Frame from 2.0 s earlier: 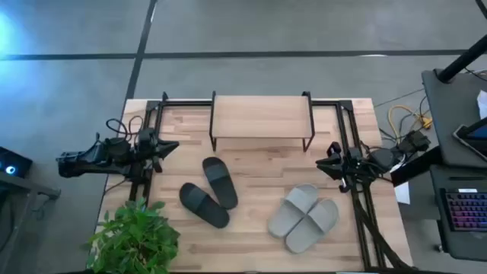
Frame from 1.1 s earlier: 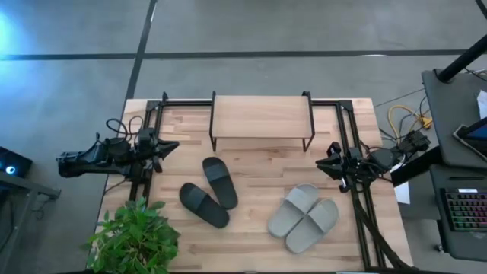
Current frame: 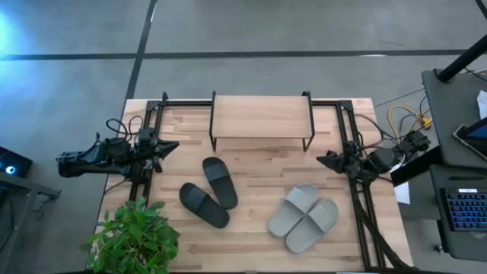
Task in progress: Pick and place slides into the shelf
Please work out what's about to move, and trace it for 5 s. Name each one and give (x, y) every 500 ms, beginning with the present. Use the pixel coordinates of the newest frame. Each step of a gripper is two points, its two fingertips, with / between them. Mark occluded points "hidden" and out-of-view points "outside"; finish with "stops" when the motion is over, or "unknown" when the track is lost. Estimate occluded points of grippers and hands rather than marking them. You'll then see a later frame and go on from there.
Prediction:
robot's left gripper: (181, 145)/(181, 145) (181, 144)/(181, 144) (175, 130)/(175, 130) (185, 136)/(185, 136) (193, 151)/(193, 151) (192, 153)/(192, 153) (190, 159)/(190, 159) (189, 156)/(189, 156) (190, 156)/(190, 156) (190, 163)/(190, 163) (192, 165)/(192, 165)
robot's right gripper: (318, 159)/(317, 158) (330, 136)/(328, 136) (319, 131)/(319, 131) (308, 133)/(310, 131) (295, 156)/(301, 150) (303, 178)/(309, 172) (299, 198)/(305, 191) (296, 216)/(303, 210) (292, 215)/(299, 210) (298, 215)/(304, 209) (281, 205)/(286, 199)

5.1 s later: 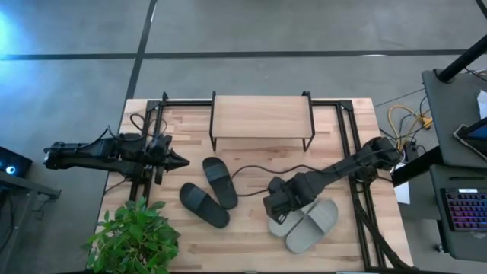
robot's left gripper: (192, 165)/(192, 165) (194, 164)/(194, 164) (195, 165)/(195, 165) (198, 167)/(198, 167) (198, 169)/(198, 169) (201, 171)/(201, 171) (201, 171)/(201, 171) (204, 168)/(204, 168) (207, 169)/(207, 169) (212, 170)/(212, 170) (217, 172)/(217, 172)
robot's right gripper: (281, 205)/(286, 198) (268, 192)/(272, 186) (297, 197)/(301, 192) (312, 205)/(317, 199) (315, 232)/(321, 227) (307, 260)/(313, 255) (313, 261)/(319, 257) (309, 252)/(316, 249) (322, 238)/(329, 236) (323, 225)/(329, 223) (319, 217)/(323, 214)

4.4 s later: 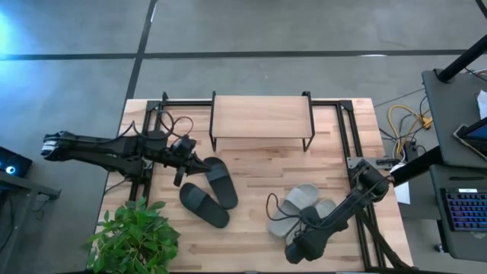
light gray slide sandal: (311, 226) (309, 230) (307, 234) (304, 237) (279, 189) (279, 128) (280, 108) (281, 108) (281, 113) stops
light gray slide sandal: (293, 210) (289, 209) (286, 209) (282, 208) stops
robot's left gripper: (211, 169)/(211, 169) (216, 172)/(216, 172) (216, 172)/(216, 172) (216, 171)/(216, 171) (216, 171)/(216, 171) (206, 158)/(206, 158) (202, 140)/(202, 140) (202, 131)/(202, 131) stops
robot's right gripper: (321, 227)/(328, 224) (319, 218)/(324, 215) (319, 213)/(319, 213) (310, 219)/(310, 218) (285, 174)/(285, 174) (288, 109)/(288, 108) (282, 93)/(282, 93) (283, 94)/(283, 93) (282, 100)/(282, 100) (282, 104)/(282, 103) (280, 110)/(282, 104)

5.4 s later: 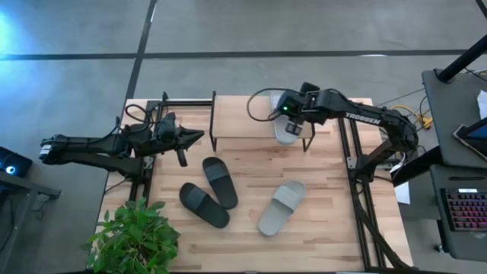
light gray slide sandal: (282, 208) (282, 208) (282, 208) (282, 208) (282, 208) (281, 206) (282, 205) (280, 197) (270, 166) (259, 125) (256, 110)
robot's right gripper: (293, 111)/(296, 105) (298, 144)/(300, 140) (294, 170)/(297, 165) (293, 202)/(296, 196) (288, 211)/(291, 205) (284, 200)/(287, 194) (287, 190)/(287, 190) (283, 182)/(283, 182) (273, 150)/(273, 149) (259, 106)/(259, 105) (255, 95)/(255, 94)

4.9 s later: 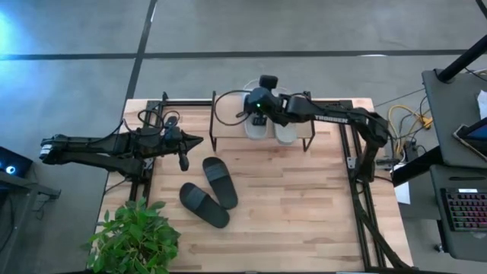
robot's right gripper: (254, 96)/(254, 95) (256, 99)/(256, 98) (258, 103)/(259, 98) (262, 102)/(265, 95) (260, 105)/(264, 97) (260, 105)/(266, 99) (264, 113)/(269, 106) (291, 104)/(297, 98) (303, 102)/(303, 102) (299, 112)/(299, 112) (294, 113)/(294, 113)

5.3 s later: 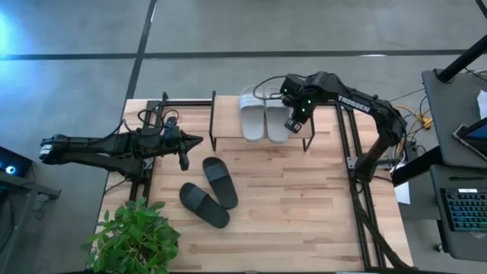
robot's left gripper: (202, 138)/(203, 138) (204, 150)/(204, 150) (211, 150)/(211, 150) (224, 174)/(224, 174) (212, 195)/(212, 195) (205, 210)/(205, 210) (206, 205)/(207, 205) (201, 199)/(206, 204) (194, 197)/(198, 202) (189, 192)/(194, 196) (193, 190)/(193, 190)
robot's right gripper: (297, 122)/(297, 122) (284, 142)/(284, 142) (289, 138)/(289, 138) (312, 147)/(312, 147) (319, 148)/(319, 148) (320, 149)/(320, 149) (323, 146)/(323, 146) (324, 148)/(324, 148) (326, 148)/(326, 148) (326, 146)/(326, 146) (326, 143)/(326, 143)

